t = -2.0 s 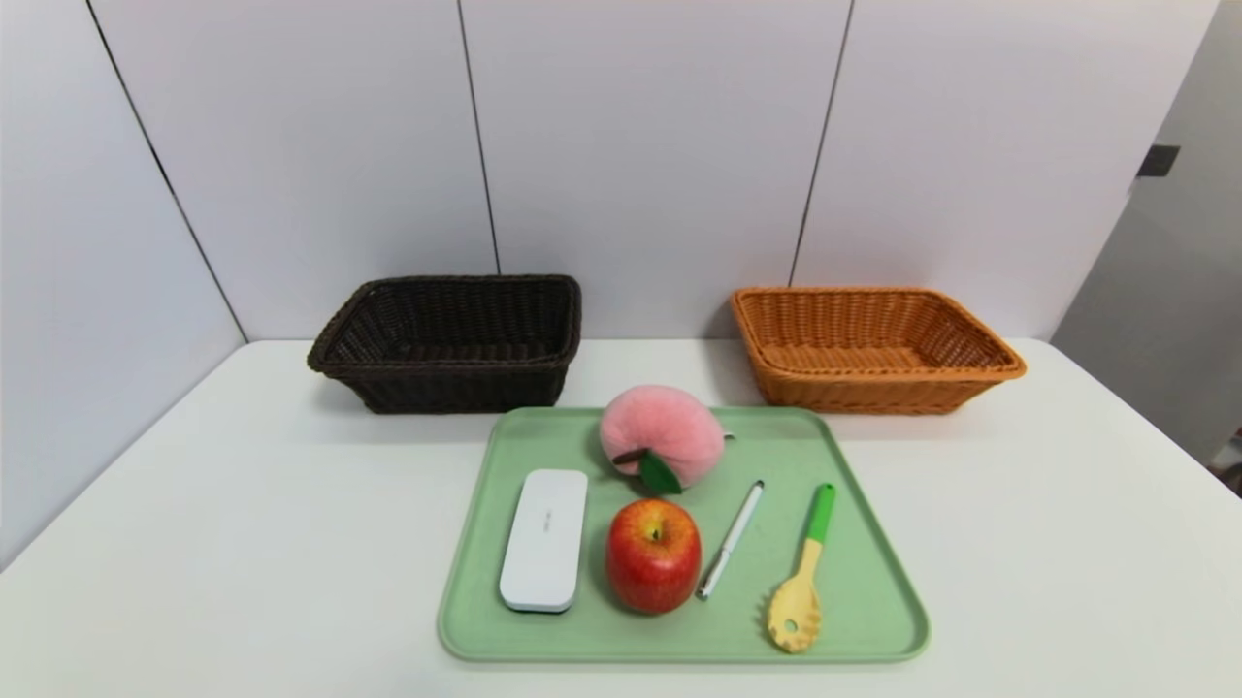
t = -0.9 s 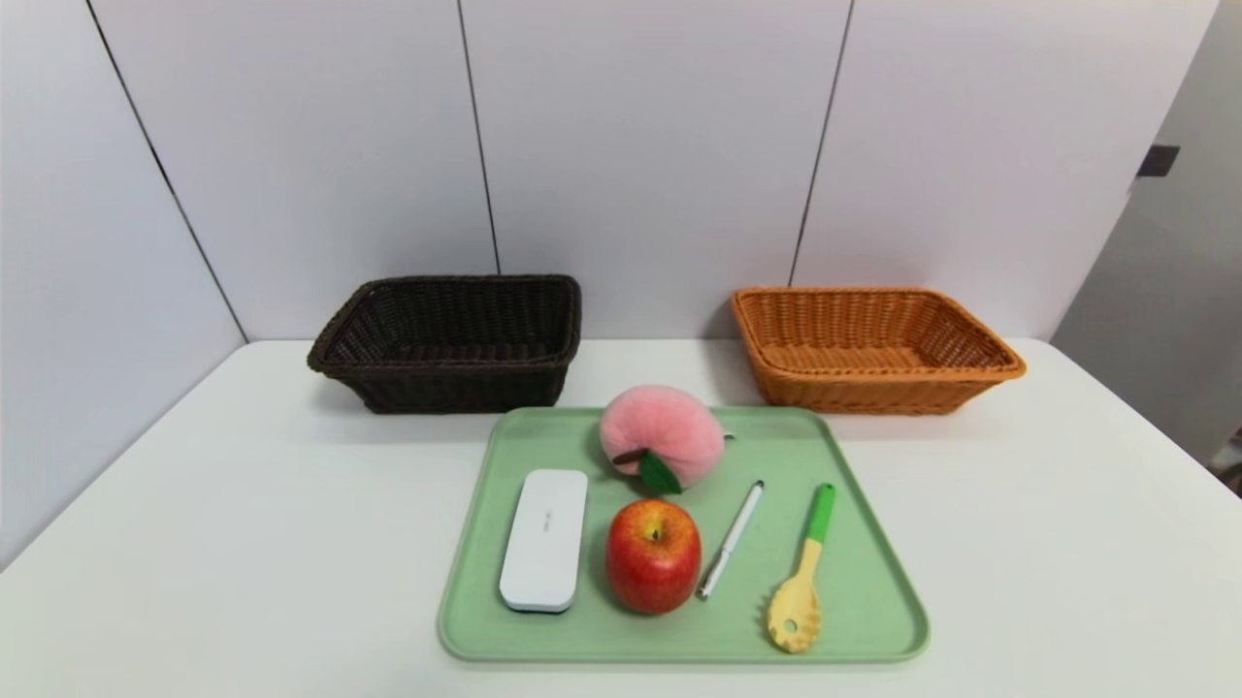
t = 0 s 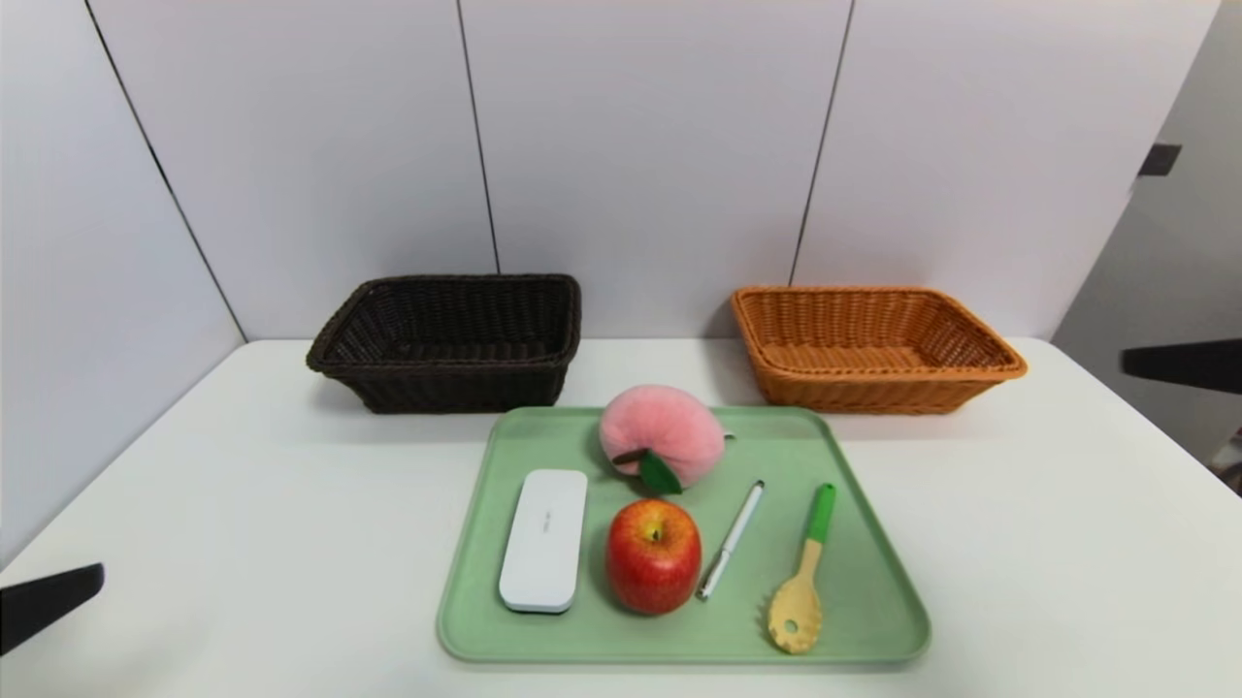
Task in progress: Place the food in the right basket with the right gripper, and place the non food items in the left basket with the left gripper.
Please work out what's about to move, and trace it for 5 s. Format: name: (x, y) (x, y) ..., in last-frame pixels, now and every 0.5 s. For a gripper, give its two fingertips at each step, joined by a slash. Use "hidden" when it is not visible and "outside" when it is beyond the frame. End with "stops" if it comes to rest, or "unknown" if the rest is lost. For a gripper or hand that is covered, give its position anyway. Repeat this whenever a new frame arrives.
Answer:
red apple: (654, 556) (654, 556) (654, 556) (654, 556) (654, 556) (654, 556) (655, 556) (662, 545) (712, 415) (832, 229) (848, 262)
robot's left gripper: outside/(88, 564) (107, 447)/(232, 443) (163, 469)/(286, 460) (226, 451)/(343, 449) (270, 466)/(383, 466) (278, 475)/(391, 474) (277, 479)/(390, 476) (267, 487)/(381, 485) (258, 483)/(373, 481) (260, 473)/(374, 470) (261, 470)/(374, 466)
robot's right gripper: (1098, 367)/(1186, 363) (775, 397)/(899, 411) (683, 519)/(815, 508) (639, 546)/(763, 529) (602, 545)/(718, 526) (597, 564)/(709, 541) (605, 573)/(704, 552) (617, 569)/(697, 552) (648, 421)/(731, 421) (808, 207)/(874, 239) (821, 249)/(877, 276)

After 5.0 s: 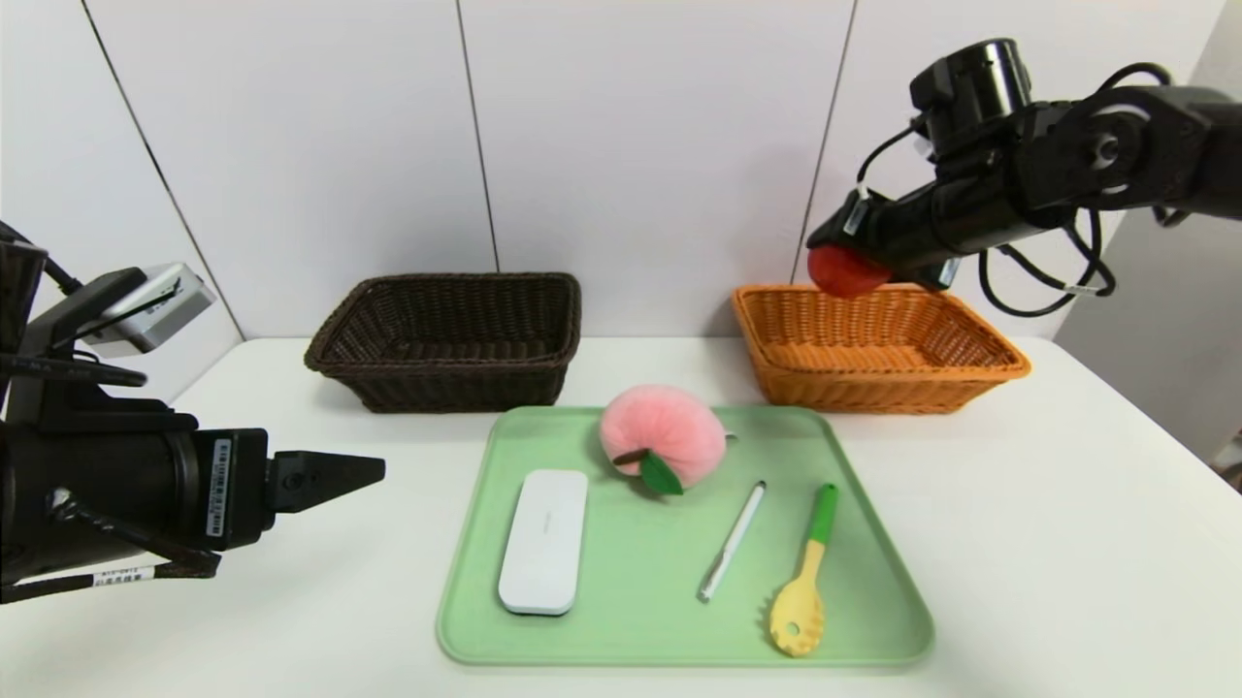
red apple: (848, 262) (828, 316) (831, 337) stops
robot's left gripper: (261, 470)/(374, 466) (263, 474)/(376, 470) (270, 485)/(382, 481) (329, 455)/(436, 461) (473, 443)/(584, 470) (594, 472)/(721, 531) (666, 496)/(795, 573) (696, 526)/(808, 599) (684, 508)/(787, 562) (674, 504)/(772, 555) (669, 502)/(764, 556)
robot's right gripper: (821, 249)/(877, 276) (808, 307)/(859, 329) (812, 324)/(879, 349) (823, 276)/(901, 302) (887, 204)/(987, 213) (1043, 342)/(1159, 323) (1112, 397)/(1239, 372) (1164, 468)/outside (1177, 478)/outside stops

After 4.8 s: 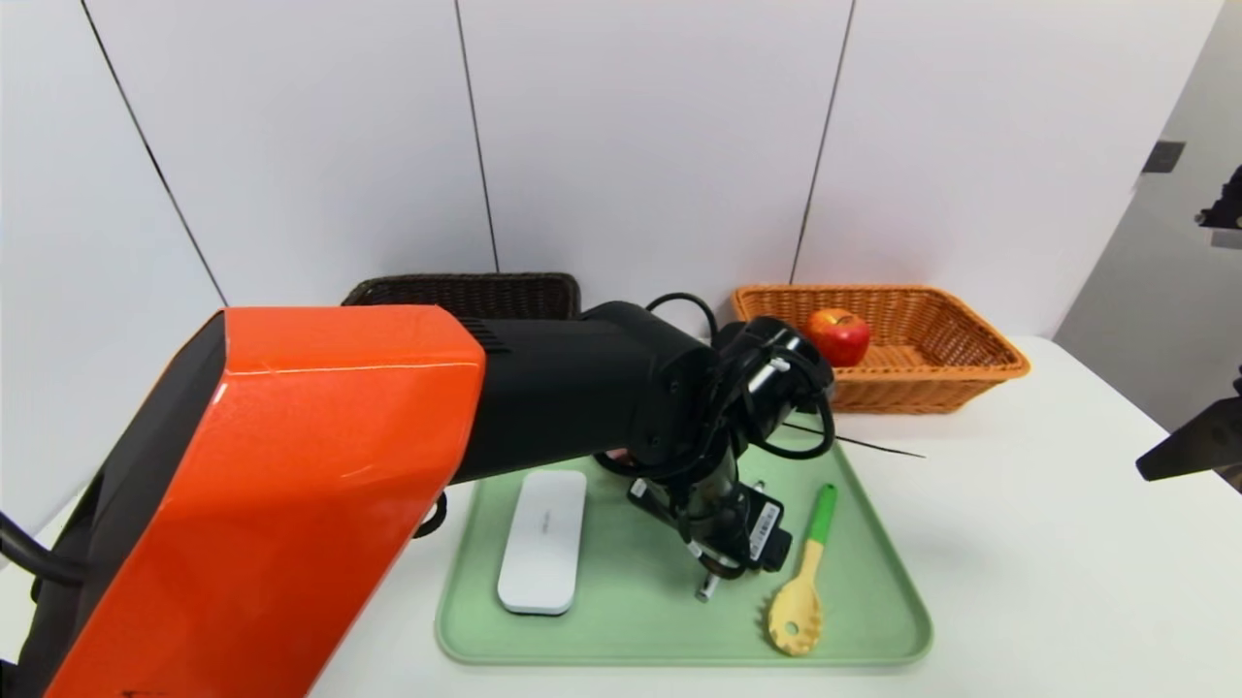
white pen: (732, 539) (732, 539) (732, 539) (732, 539) (733, 540) (728, 537) (720, 461) (711, 349) (493, 227) (439, 265) (404, 303)
robot's left gripper: (670, 502)/(766, 556) (677, 504)/(773, 559) (683, 509)/(779, 565) (683, 512)/(779, 568) (706, 527)/(752, 554) (726, 538)/(729, 540) (764, 518)/(767, 519) (721, 339)/(724, 339) (487, 228)/(489, 227) (421, 260)/(423, 259) (402, 305)/(404, 305)

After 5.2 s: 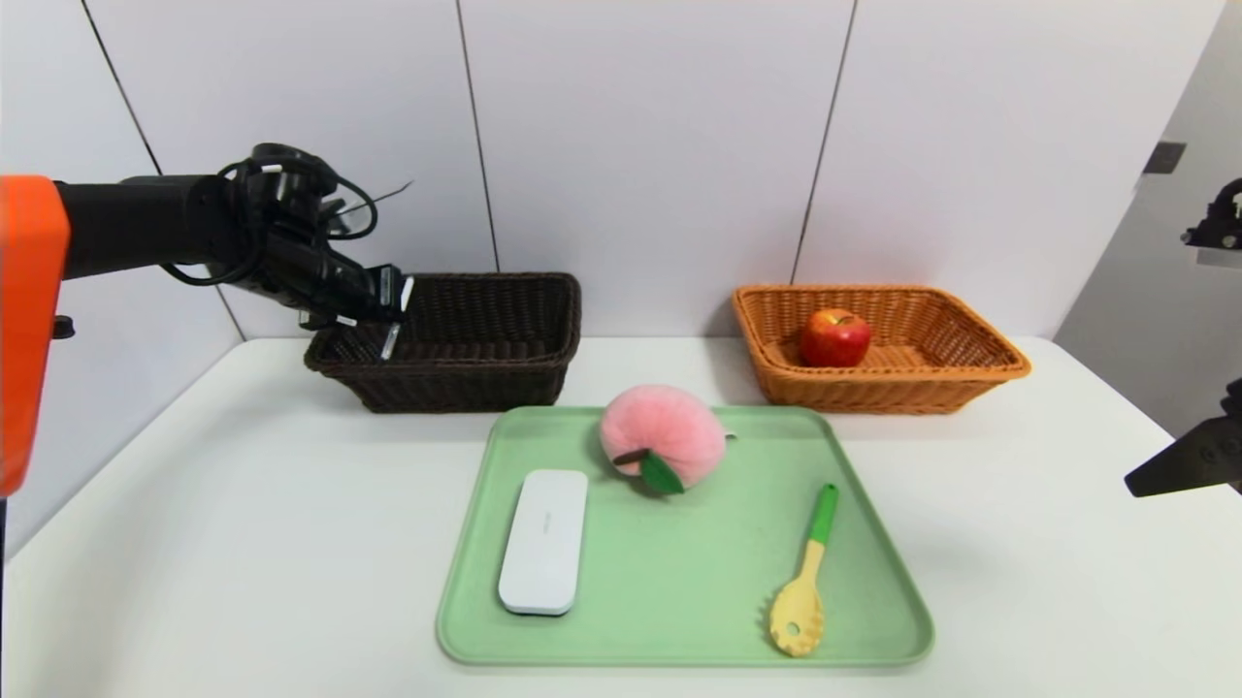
white pen: (398, 318) (403, 328) (415, 353) stops
robot's left gripper: (398, 320)/(400, 320) (394, 329)/(408, 326) (370, 301)/(421, 290) (399, 347)/(488, 336) (465, 447)/(578, 442) (505, 480)/(614, 501) (504, 493)/(609, 519) (496, 500)/(599, 519) (488, 515)/(587, 531) (490, 524)/(590, 539) (494, 527)/(589, 543)
robot's right gripper: (1162, 495)/outside (1161, 499)/outside (1150, 499)/outside (1130, 501)/outside (1113, 491)/outside (1114, 499)/outside (1106, 499)/(1239, 482) (1090, 488)/(1222, 473) (1078, 486)/(1210, 471) stops

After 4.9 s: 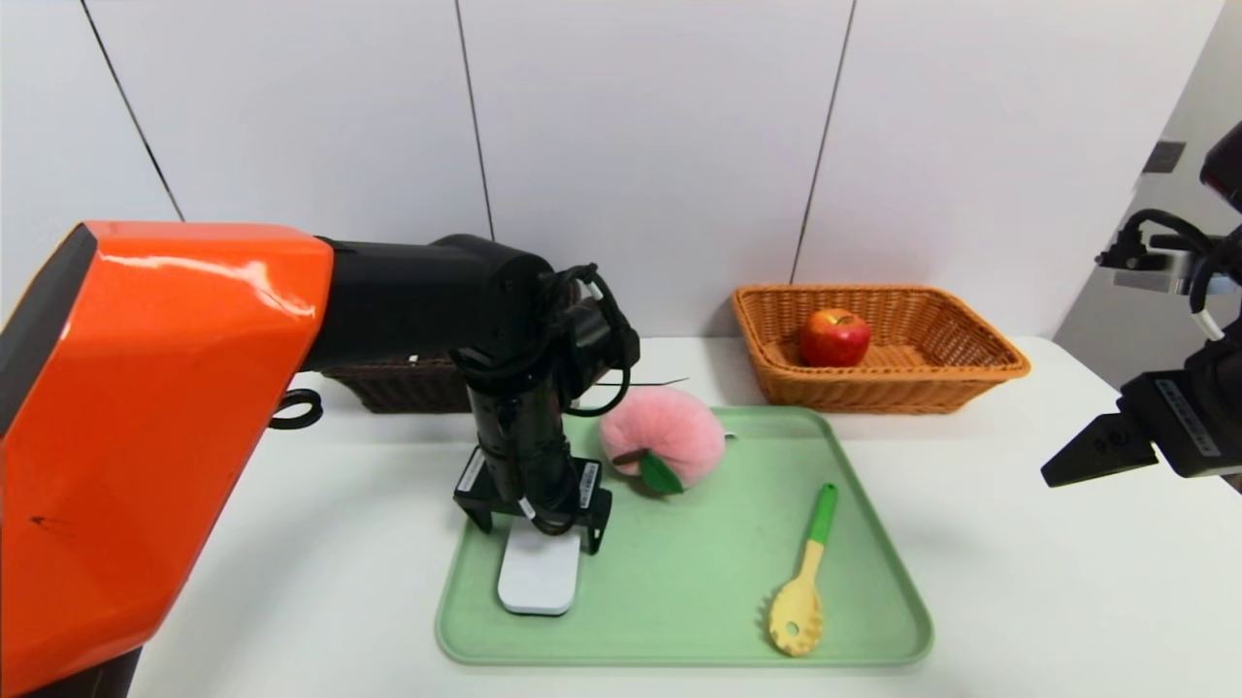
white pencil case: (543, 539) (536, 539) (540, 516) (477, 357) (448, 297) (436, 286) (430, 283) (441, 306) (449, 323) (455, 333) (456, 335)
robot's left gripper: (492, 527)/(591, 542) (518, 532)/(575, 541) (520, 501)/(580, 507) (480, 347)/(544, 341) (404, 264)/(461, 249) (417, 279)/(468, 266) (413, 282)/(460, 273) (427, 299)/(470, 295) (432, 319)/(477, 315) (422, 315)/(484, 309) (352, 300)/(440, 293)
robot's right gripper: (1070, 486)/(1202, 470) (1070, 488)/(1201, 471) (1071, 488)/(1202, 471) (1075, 489)/(1206, 471) (1081, 484)/(1213, 468) (1103, 490)/(1236, 473) (1109, 502)/(1240, 485) (1127, 511)/outside (1089, 450)/(1220, 437) (1077, 437)/(1206, 424) (975, 325)/(1099, 320)

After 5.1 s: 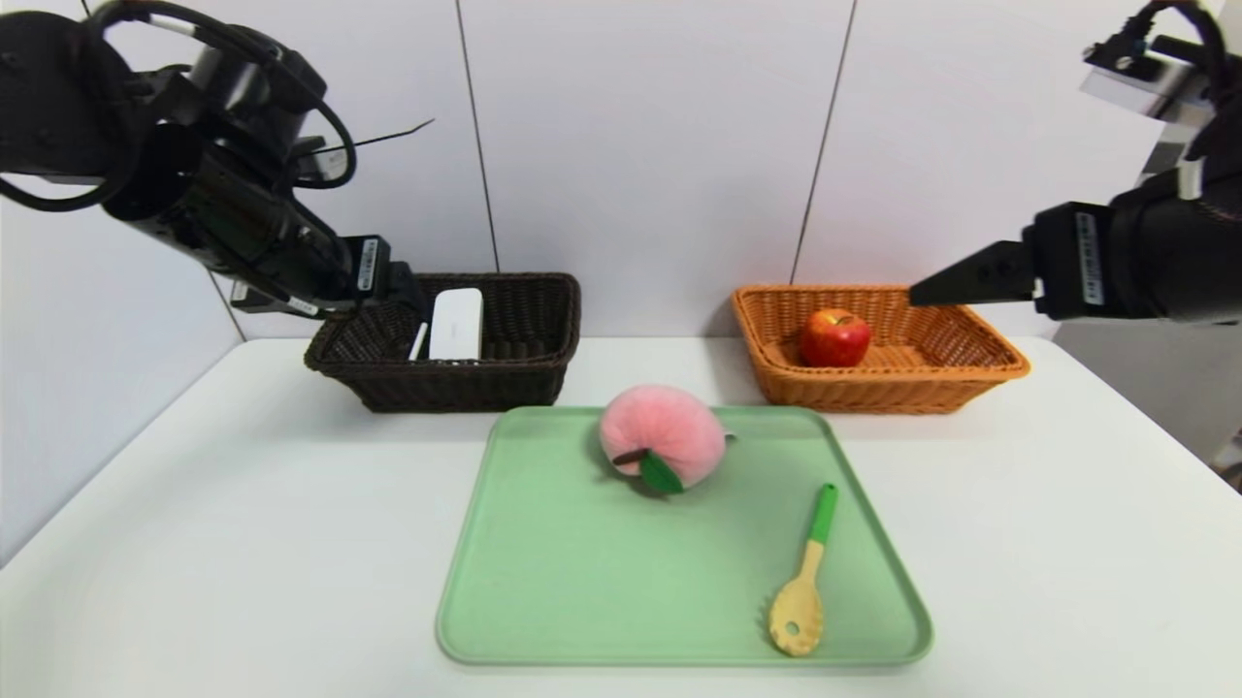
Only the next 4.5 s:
robot's left gripper: (318, 316)/(417, 309) (236, 432)/(357, 431) (201, 465)/(330, 465) (198, 494)/(326, 495) (199, 499)/(327, 501) (205, 493)/(331, 494) (204, 496)/(331, 497) (204, 496)/(331, 497) (211, 490)/(336, 491) (218, 491)/(342, 492)
robot's right gripper: (921, 302)/(1046, 305) (742, 319)/(854, 355) (663, 389)/(753, 447) (662, 354)/(722, 433) (656, 373)/(720, 450) (650, 393)/(714, 467) (646, 403)/(710, 476) (645, 408)/(710, 481) (643, 414)/(709, 486) (652, 428)/(698, 477)

